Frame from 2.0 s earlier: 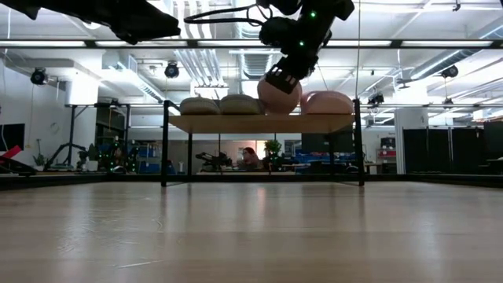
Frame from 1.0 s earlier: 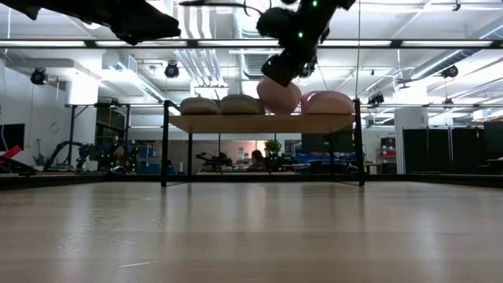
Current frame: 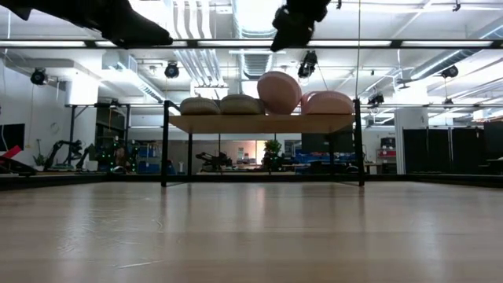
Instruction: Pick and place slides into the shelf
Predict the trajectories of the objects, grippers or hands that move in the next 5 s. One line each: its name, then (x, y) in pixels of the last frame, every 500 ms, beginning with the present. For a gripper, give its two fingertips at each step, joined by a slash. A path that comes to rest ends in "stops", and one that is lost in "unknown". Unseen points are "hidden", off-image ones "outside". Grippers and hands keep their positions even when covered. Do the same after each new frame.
pink slide sandal: (279, 94) (279, 94) (279, 93) (278, 88) (271, 63) (263, 40) (206, 35) (272, 30) (267, 31) (262, 32) (259, 31)
robot's left gripper: (172, 40)/(169, 35) (164, 27)/(162, 20) (165, 31)/(162, 25) (165, 31)/(162, 25) (165, 31)/(162, 25) (164, 28)/(161, 22) (162, 24)/(159, 17) stops
robot's right gripper: (274, 49)/(278, 41) (281, 80)/(288, 65) (282, 93)/(289, 82) (287, 86)/(287, 85) (282, 51)/(283, 49) (275, 27)/(276, 26) outside outside outside outside outside

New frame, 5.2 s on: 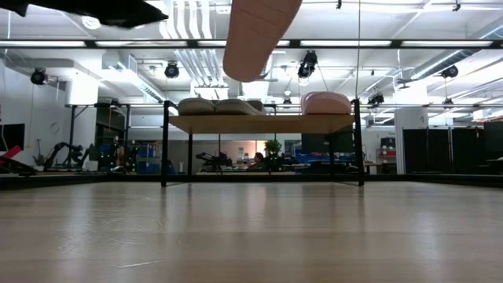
pink slide sandal: (259, 30) (252, 24) (252, 20) (245, 16) (230, 13) (215, 11) (220, 18) (230, 26) (238, 28) (245, 28) (253, 20)
robot's left gripper: (165, 19)/(160, 15) outside/(199, 13) (232, 14)/(232, 27) (233, 16)/(233, 19) (213, 15)/(213, 18) (199, 5)/(199, 8) (200, 10)/(201, 13) (203, 32)/(203, 35) (218, 46)/(217, 50) (221, 44)/(220, 48) (224, 39)/(224, 43)

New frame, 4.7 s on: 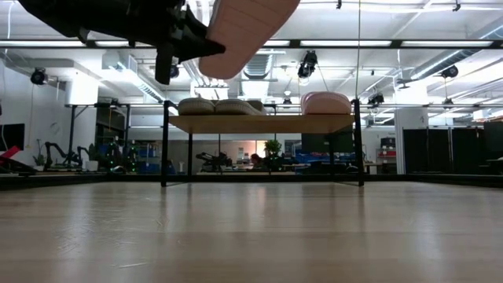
pink slide sandal: (248, 28) (257, 16) (266, 35) (282, 62) (288, 78) (288, 86) (286, 89) (284, 94) (282, 98) stops
robot's left gripper: (222, 43)/(222, 46) (216, 30)/(218, 40) (178, 17)/(184, 21) (165, 17)/(169, 17) (169, 21)/(173, 22) stops
robot's right gripper: outside outside (275, 11)/(276, 9) (286, 48)/(287, 47) (293, 73)/(293, 72) (290, 78)/(290, 77) (286, 79)/(286, 78) (287, 90)/(287, 89) (284, 103)/(285, 101) (281, 100)/(283, 93) (273, 84)/(277, 76)

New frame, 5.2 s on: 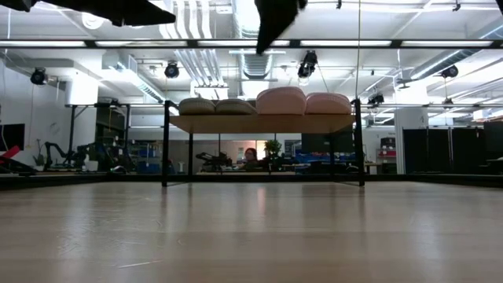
robot's left gripper: (171, 19)/(174, 19) (170, 7)/(169, 3) (171, 5)/outside (173, 10)/(172, 7) (172, 15)/(170, 13) (172, 21)/(170, 18) (165, 38)/(165, 37) (135, 54)/(135, 54) (121, 66)/(121, 66) (120, 73)/(120, 73) (121, 77)/(121, 77)
robot's right gripper: (262, 55)/(266, 50) outside outside (339, 25)/(339, 25) (385, 34)/(385, 34) (398, 59)/(398, 59) (397, 61)/(397, 61) (396, 66)/(396, 66) (395, 69)/(395, 69) stops

